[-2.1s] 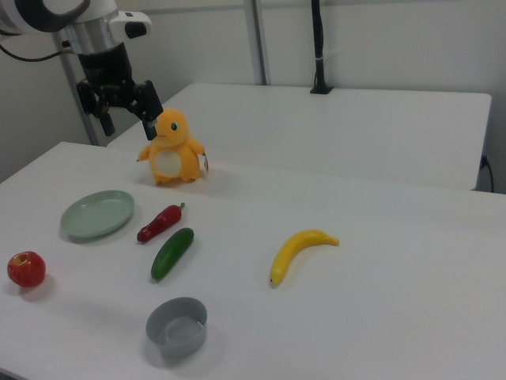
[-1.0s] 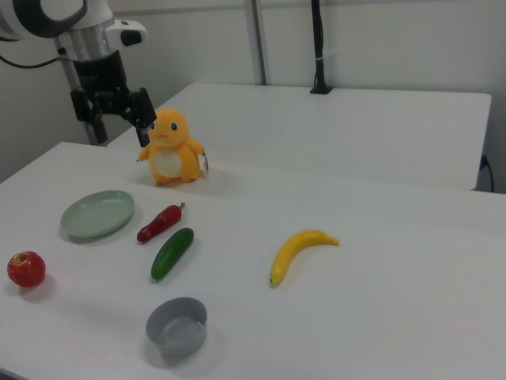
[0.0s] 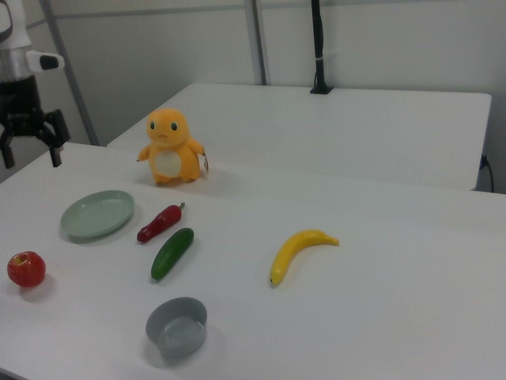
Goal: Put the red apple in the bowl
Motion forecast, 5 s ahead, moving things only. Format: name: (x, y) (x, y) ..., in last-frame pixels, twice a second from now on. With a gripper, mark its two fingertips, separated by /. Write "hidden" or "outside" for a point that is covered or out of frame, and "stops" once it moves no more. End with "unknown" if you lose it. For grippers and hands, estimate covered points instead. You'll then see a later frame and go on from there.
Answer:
red apple: (27, 269) (27, 269) (27, 269) (27, 269) (27, 269) (28, 270) (29, 270) (31, 253) (33, 227) (43, 207) (77, 208)
gripper: (54, 168)/(10, 169) (17, 204)/outside (18, 233)/outside (29, 253)/outside (39, 261)/(4, 260) (42, 269)/(8, 267) (38, 271)/(11, 271) (38, 269)/(10, 269) (30, 236)/(3, 238) (51, 202)/(23, 202) (85, 189)/(53, 188)

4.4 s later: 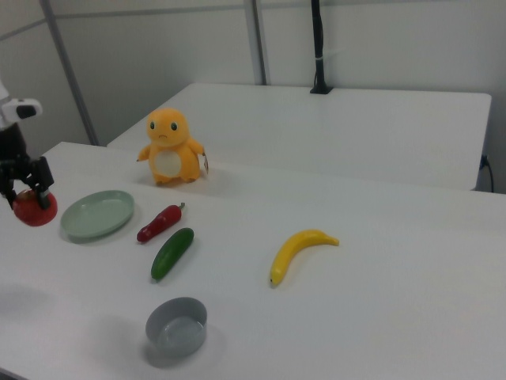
red apple: (35, 207) (69, 208) (104, 208) (133, 223) (155, 257) (173, 287) (175, 300) (176, 312) (173, 318) stops
gripper: (44, 208)/(17, 209) (77, 190)/(46, 189) (117, 196)/(83, 194) (150, 231)/(116, 226) (175, 269)/(143, 262) (187, 293)/(156, 286) (189, 312)/(159, 304) (189, 318)/(159, 310) (192, 320)/(159, 310) (195, 319)/(156, 308) (194, 293)/(156, 281)

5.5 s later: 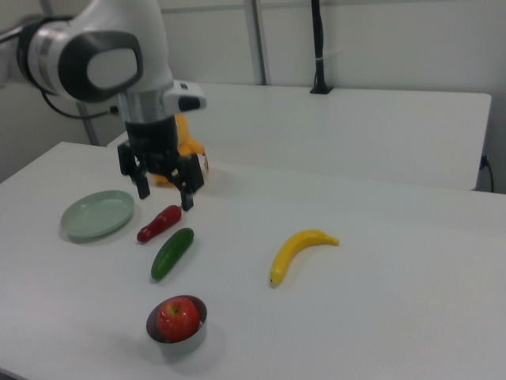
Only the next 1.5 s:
gripper: (187, 209)/(147, 198) (167, 167)/(130, 157) (165, 153)/(130, 145) (178, 146)/(144, 139)

